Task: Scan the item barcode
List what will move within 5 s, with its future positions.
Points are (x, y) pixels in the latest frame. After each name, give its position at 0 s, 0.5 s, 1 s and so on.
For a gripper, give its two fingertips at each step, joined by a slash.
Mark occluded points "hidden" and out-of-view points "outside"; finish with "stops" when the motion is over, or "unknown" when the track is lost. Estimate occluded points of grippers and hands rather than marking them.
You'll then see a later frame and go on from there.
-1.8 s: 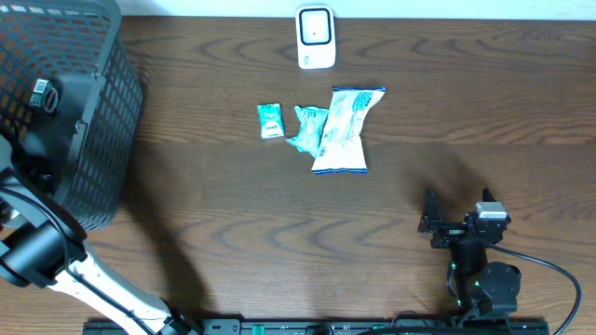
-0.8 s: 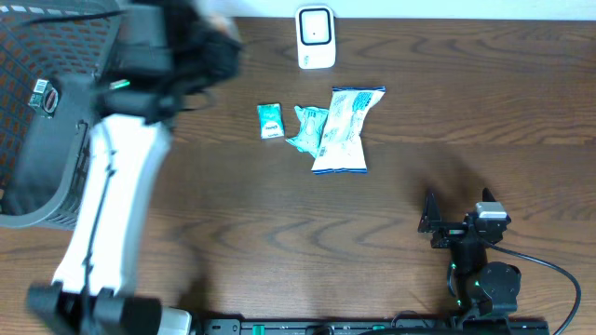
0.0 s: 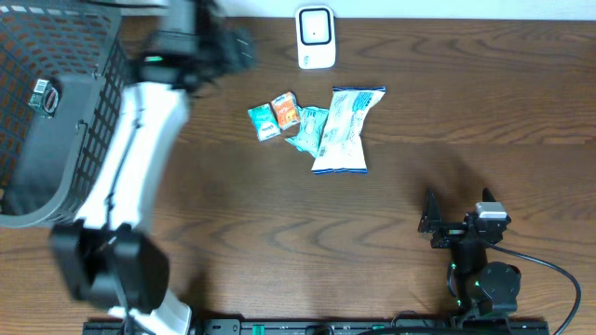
small dark green box: (45, 97) (45, 97) (45, 97) hidden hidden hidden hidden (180, 26) (300, 87) hidden (307, 93)
robot's left gripper: (208, 53)/(244, 42) outside/(42, 32) outside/(45, 59) (18, 80)/(67, 78) (37, 97)/(59, 95) (46, 96)/(51, 95) outside (195, 25)/(200, 22) (298, 77)/(303, 76) (303, 100)/(333, 95) (232, 96)/(273, 91)

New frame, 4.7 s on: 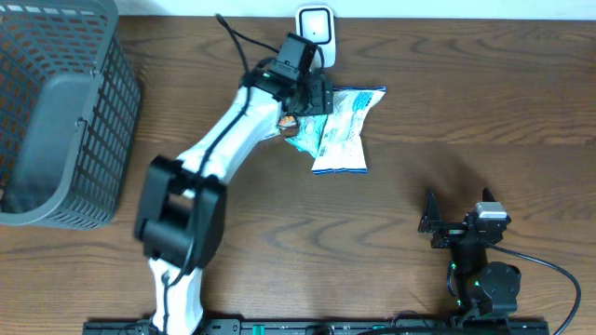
robot's left gripper: (294, 101)/(328, 99) (188, 109)/(235, 100) (159, 130)/(210, 117) stops
robot's right gripper: (429, 189)/(480, 189) (429, 189)/(480, 189) (429, 189)/(480, 189) (429, 189)/(480, 189) (429, 189)/(480, 189) (429, 189)/(480, 189) (429, 189)/(480, 189) (429, 189)/(480, 189) (426, 188)/(477, 185) (430, 204)/(474, 175) (417, 135)/(473, 106)

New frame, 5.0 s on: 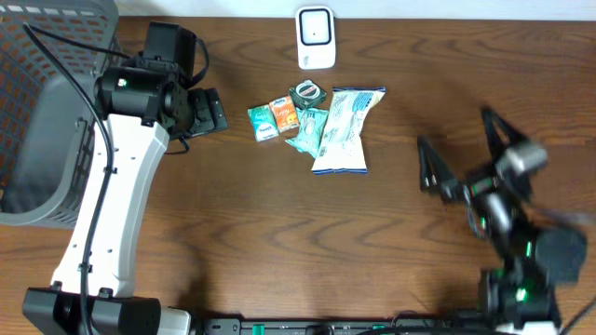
large pale yellow snack bag: (346, 129) (346, 129) (346, 129) (346, 129) (346, 129) (347, 125) (350, 119) (352, 113) (350, 108) (348, 110) (345, 111)
robot's right gripper: (417, 135)/(473, 106) (372, 123)/(404, 111) (356, 130)/(384, 133) (360, 125)/(391, 128) (352, 114)/(383, 122) (339, 135)/(355, 141) (363, 151)/(363, 151) (347, 124)/(347, 124) (345, 122)/(345, 122) (345, 122)/(345, 122) (340, 124)/(340, 124)

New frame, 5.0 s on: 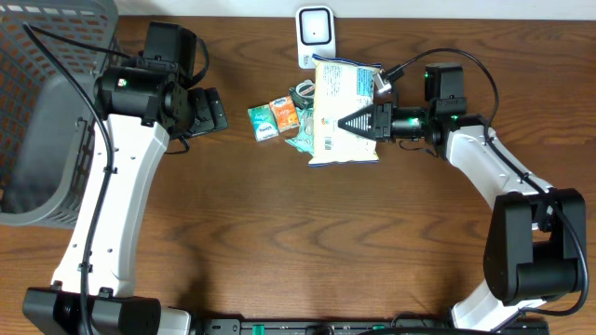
large pale yellow snack bag: (345, 111) (337, 97) (330, 95) (328, 96) (327, 96) (327, 91) (327, 83) (328, 76) (330, 71) (333, 69) (346, 83)
robot's right gripper: (339, 123)/(339, 123) (332, 110)/(332, 110) (323, 112)/(323, 112) (323, 111)/(323, 111) (322, 112)/(322, 112) (323, 116)/(323, 116) (323, 111)/(323, 111) (322, 95)/(322, 95) (326, 84)/(326, 84) (326, 89)/(326, 89) (334, 96)/(334, 96)

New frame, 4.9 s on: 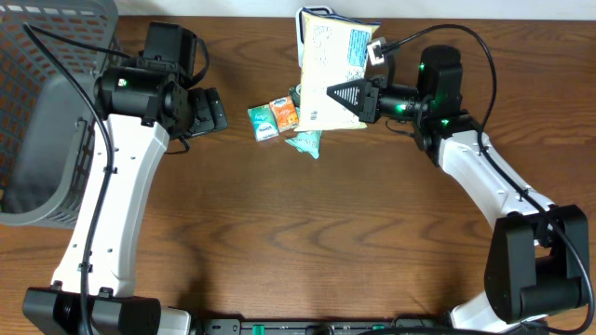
large pale yellow snack bag: (334, 71) (380, 114) (419, 144) (399, 155) (385, 157) (385, 157) (385, 157) (384, 152) (382, 129) (376, 81) (345, 26)
robot's right gripper: (329, 92)/(329, 92) (378, 109)/(378, 109) (418, 145)/(418, 145) (364, 164)/(393, 155) (377, 123)/(423, 119) (385, 119)/(430, 117) (408, 124)/(448, 127) (377, 158)/(409, 160) (388, 161)/(389, 161) (388, 84)/(389, 84) outside

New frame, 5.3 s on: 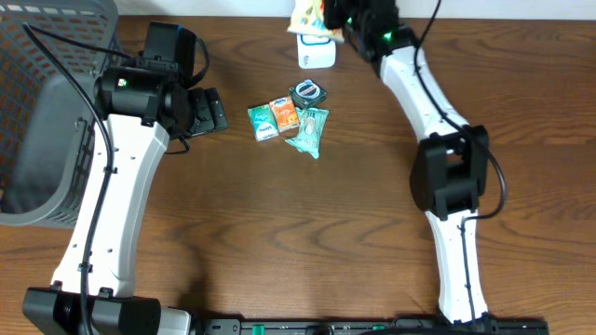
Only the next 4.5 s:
large pale yellow snack bag: (319, 4) (328, 7) (364, 7) (505, 39) (573, 102) hidden (590, 114) stops
robot's right gripper: outside (328, 6)/(329, 6) (351, 9)/(353, 8) (541, 40)/(543, 40) outside (510, 61)/(551, 75) (376, 77)/(409, 86) (295, 112)/(332, 101) (259, 133)/(295, 113) (259, 135)/(296, 116)

